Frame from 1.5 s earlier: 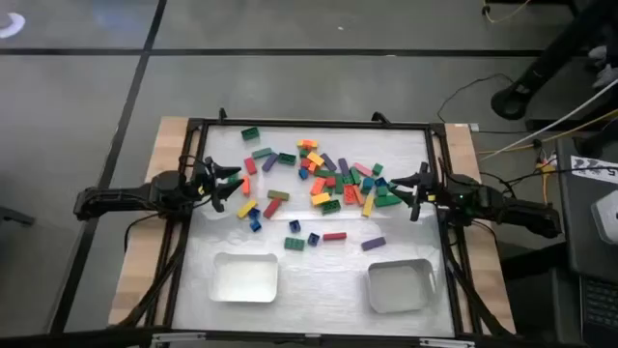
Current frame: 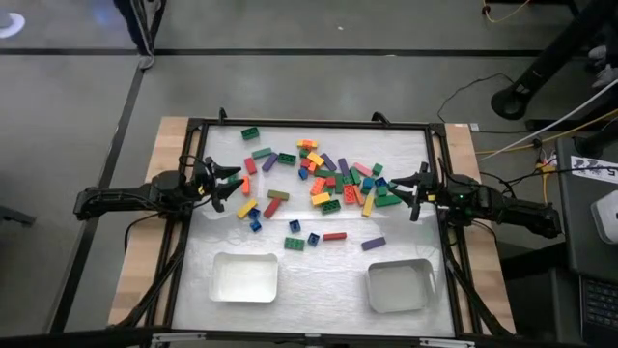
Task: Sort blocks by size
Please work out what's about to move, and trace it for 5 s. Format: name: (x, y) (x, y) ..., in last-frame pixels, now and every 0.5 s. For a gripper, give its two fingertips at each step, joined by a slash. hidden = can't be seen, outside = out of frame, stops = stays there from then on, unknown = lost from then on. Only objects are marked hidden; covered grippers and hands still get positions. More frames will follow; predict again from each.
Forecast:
robot's right gripper: (389, 190)/(391, 181) (389, 187)/(391, 179) (391, 184)/(392, 175) (377, 189)/(381, 176) (366, 188)/(370, 175) (362, 185)/(365, 173) (367, 189)/(370, 177) (367, 190)/(370, 178) (366, 191)/(368, 181) stops

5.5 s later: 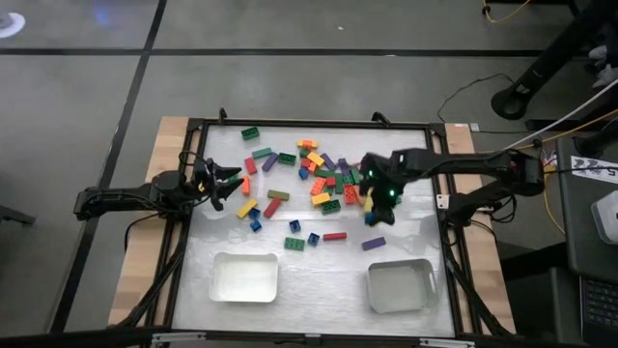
teal blue cube: (370, 218) hidden hidden (393, 285) stops
long red block: (272, 208) (272, 208) (272, 208) (272, 208) (272, 208) (272, 208) (272, 208) (272, 208) (272, 208) (278, 213) (289, 221)
robot's left gripper: (242, 171)/(244, 180) (242, 171)/(244, 180) (242, 171)/(244, 180) (243, 174)/(245, 184) (250, 183)/(250, 194) (271, 201)/(272, 214) (273, 205)/(278, 215) (271, 202)/(277, 212) (270, 203)/(276, 213) (274, 207)/(276, 211) (289, 224)/(290, 229)
robot's right gripper: (372, 229)/(372, 223) (397, 277)/(396, 269) (405, 287)/(406, 277) (402, 286)/(404, 273) (402, 285)/(404, 273) (402, 285)/(403, 273) (400, 283)/(401, 270) (398, 281)/(399, 268) (398, 280)/(398, 267) (390, 272)/(389, 259) (363, 241)/(363, 226)

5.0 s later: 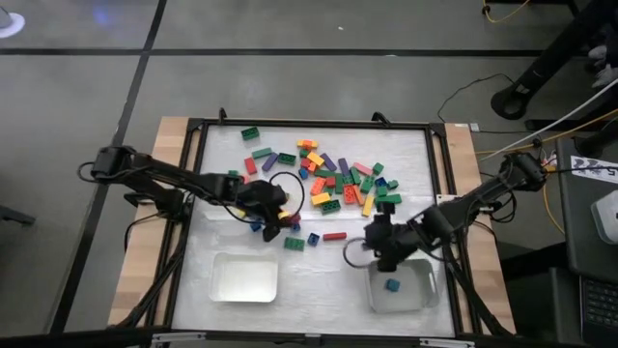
long red block: (289, 221) (267, 262) (253, 284) (247, 290) stops
robot's left gripper: (289, 224)/(290, 229) (264, 275)/(262, 281) (254, 270)/(254, 279) (254, 268)/(255, 279) (254, 268)/(254, 279) (258, 264)/(258, 275) (269, 247)/(268, 259) (286, 216)/(286, 229) (287, 203)/(288, 215) (287, 192)/(289, 204) (279, 186)/(280, 198)
robot's right gripper: (363, 241)/(363, 226) (345, 204)/(347, 190) (333, 190)/(334, 177) (332, 184)/(333, 172) (332, 188)/(332, 177) (330, 188)/(330, 180) (337, 193)/(337, 185) (360, 245)/(358, 235) (391, 290)/(390, 278) (393, 294)/(394, 282) (390, 290)/(391, 278)

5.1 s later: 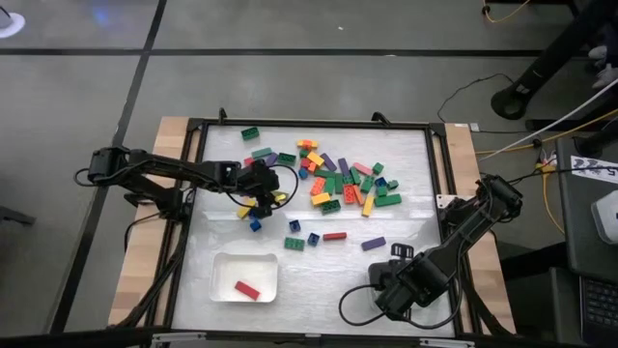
long olive green block: (278, 195) (278, 195) (278, 195) (278, 195) (278, 195) (279, 194) (281, 192) (272, 212) (254, 247) (237, 281) (231, 286)
robot's left gripper: (278, 186)/(279, 198) (274, 188)/(275, 199) (275, 186)/(276, 197) (275, 186)/(276, 197) (275, 186)/(275, 197) (276, 191)/(276, 201) (276, 194)/(276, 198) (272, 213)/(272, 217) (245, 262)/(243, 267) (241, 266)/(241, 275) (245, 267)/(244, 276)
robot's right gripper: (390, 290)/(391, 278) (389, 285)/(391, 274) (392, 287)/(395, 276) (398, 288)/(403, 271) (397, 290)/(400, 273) (383, 285)/(383, 266) (355, 258)/(356, 241) (340, 243)/(340, 227) stops

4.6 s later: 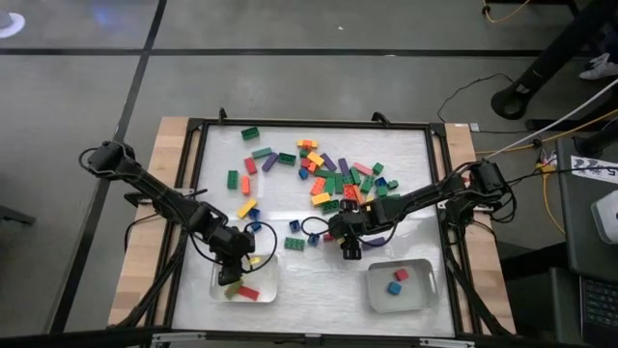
long red block: (334, 236) (334, 236) (334, 236) (306, 242) (278, 255) (270, 261) (269, 260) (265, 263) (249, 269) stops
robot's left gripper: (241, 266)/(242, 275) (245, 267)/(244, 276) (248, 262)/(248, 272) (251, 258)/(250, 268) (241, 233)/(241, 243) (244, 211)/(246, 221) (245, 208)/(248, 217) (242, 208)/(246, 217) stops
robot's right gripper: (338, 241)/(337, 226) (338, 242)/(338, 228) (336, 237)/(336, 234) (307, 246)/(306, 242) (278, 264)/(277, 260) (269, 269)/(268, 264) (269, 267)/(267, 262) (269, 268)/(267, 261) (268, 268)/(265, 253) (279, 260)/(277, 244) (291, 257)/(288, 243)

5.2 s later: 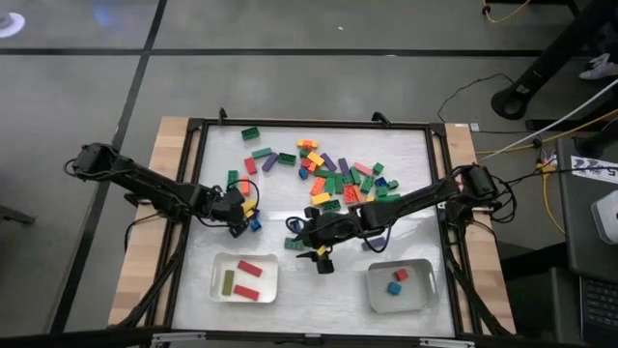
long yellow block: (247, 208) (251, 219) (256, 231) (260, 243) (245, 274) (233, 297) stops
robot's left gripper: (238, 209)/(243, 216) (241, 210)/(244, 215) (249, 209)/(251, 214) (253, 245)/(252, 250) (237, 273)/(237, 279) (243, 267)/(243, 277) (262, 232)/(263, 242) (260, 215)/(264, 225) (260, 213)/(263, 223) (254, 212)/(258, 222) (254, 217)/(258, 227)
robot's right gripper: (298, 256)/(295, 241) (317, 251)/(315, 237) (311, 250)/(310, 237) (309, 245)/(307, 231) (308, 245)/(307, 232) (310, 248)/(308, 236) (326, 246)/(324, 238) (363, 267)/(361, 257) (399, 293)/(398, 280) (402, 294)/(402, 278) (394, 286)/(394, 271)

